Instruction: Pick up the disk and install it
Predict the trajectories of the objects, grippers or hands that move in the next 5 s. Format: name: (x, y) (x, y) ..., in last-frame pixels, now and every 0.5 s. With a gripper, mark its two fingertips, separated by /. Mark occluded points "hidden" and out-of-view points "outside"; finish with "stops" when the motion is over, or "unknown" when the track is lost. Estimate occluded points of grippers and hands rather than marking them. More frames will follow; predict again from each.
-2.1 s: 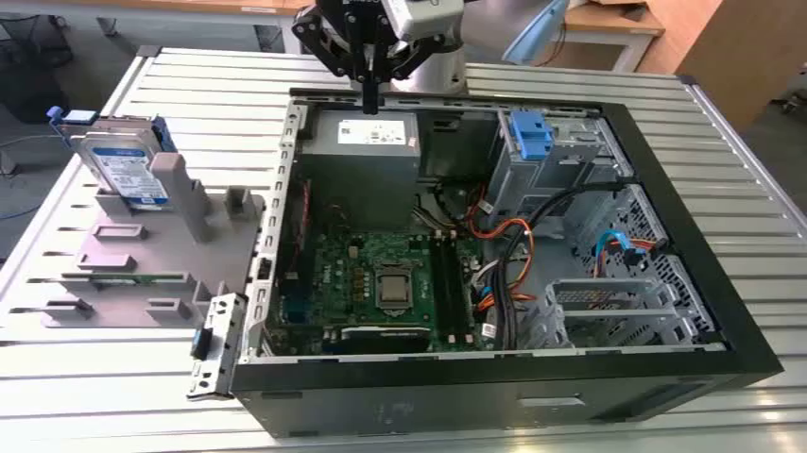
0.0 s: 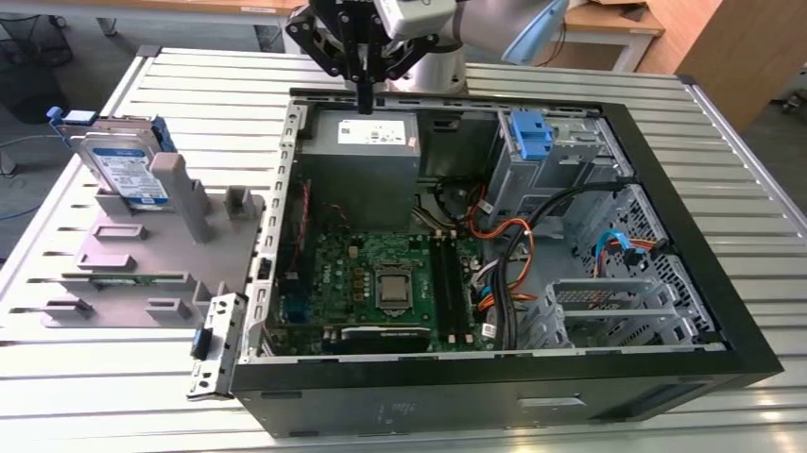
gripper: (368, 111)/(367, 111) (363, 111)/(363, 111) (357, 111)/(356, 111) (353, 111)/(352, 111) (353, 111)/(352, 111) (351, 111)/(350, 111) (349, 111)/(349, 111) (348, 111)/(348, 111) (346, 111)/(345, 111) (341, 111)/(340, 111) (335, 111)/(334, 111)

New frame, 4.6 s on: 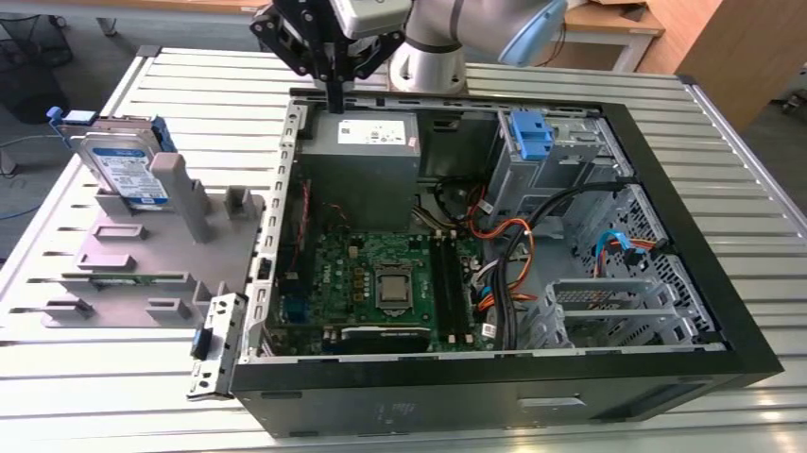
gripper: (340, 111)/(339, 111) (333, 111)/(333, 111) (326, 111)/(326, 111) (324, 111)/(324, 111) (323, 111)/(323, 111) (320, 111)/(319, 111) (316, 111)/(315, 111) (312, 111)/(311, 111) stops

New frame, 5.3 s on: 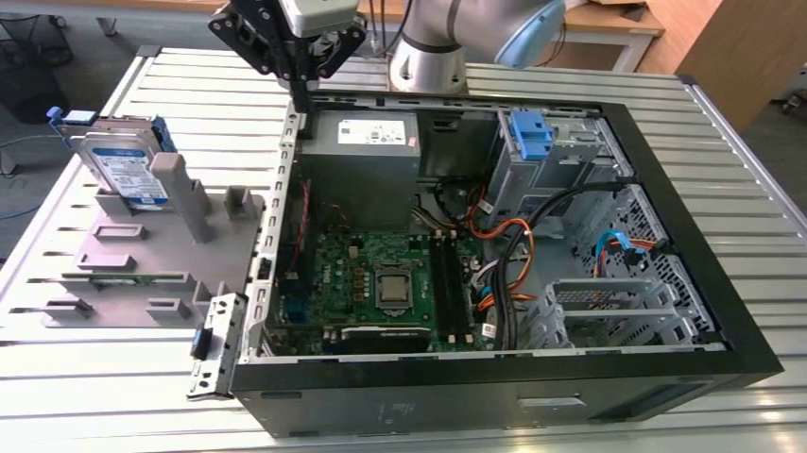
gripper: (307, 111)/(306, 111) (302, 111)/(302, 111) (298, 111)/(297, 111) (294, 111)/(293, 111) (288, 111)/(288, 111) (284, 111)/(283, 111) (282, 111)/(281, 111) stops

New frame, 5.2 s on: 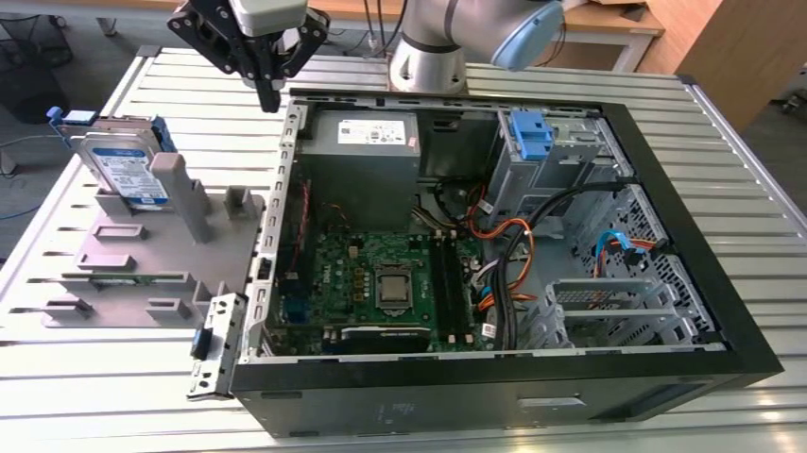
gripper: (275, 111)/(275, 111) (273, 111)/(273, 111) (270, 111)/(269, 111) (267, 110)/(266, 110) (263, 109)/(262, 109) (259, 109)/(258, 109) (253, 108)/(253, 108) (249, 107)/(249, 107) (245, 107)/(245, 107) (242, 107)/(242, 107) (239, 106)/(238, 106)

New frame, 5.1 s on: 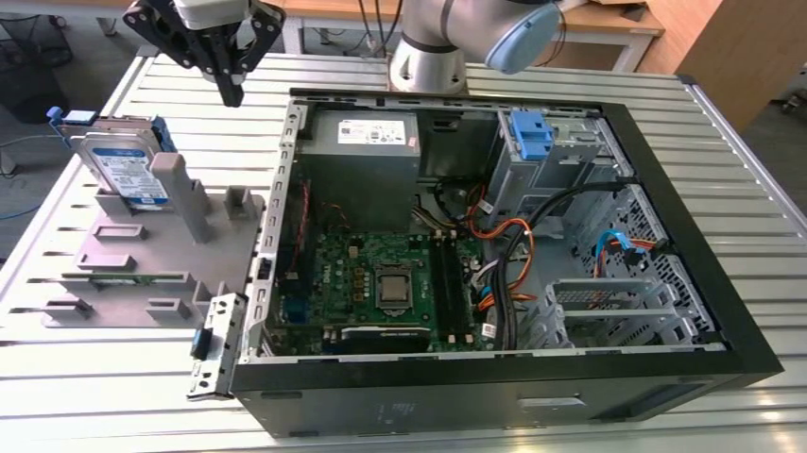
gripper: (238, 106)/(237, 106) (233, 106)/(233, 106) (230, 105)/(229, 105) (227, 105)/(226, 105) (225, 105)/(225, 105) (224, 105)/(223, 105) (222, 104)/(221, 104) (220, 104)/(220, 104) (218, 104)/(218, 104) stops

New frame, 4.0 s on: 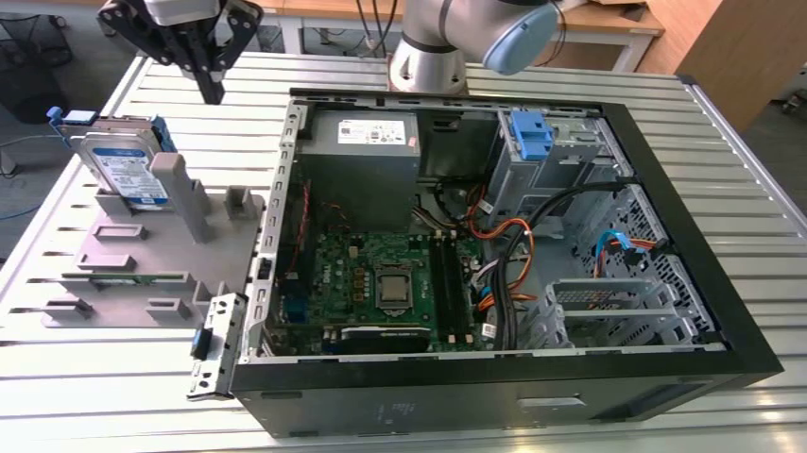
gripper: (218, 104)/(218, 104) (216, 104)/(215, 104) (214, 103)/(213, 103) (211, 103)/(211, 103) (209, 103)/(208, 103) (206, 103)/(205, 103) (203, 103)/(203, 102) stops

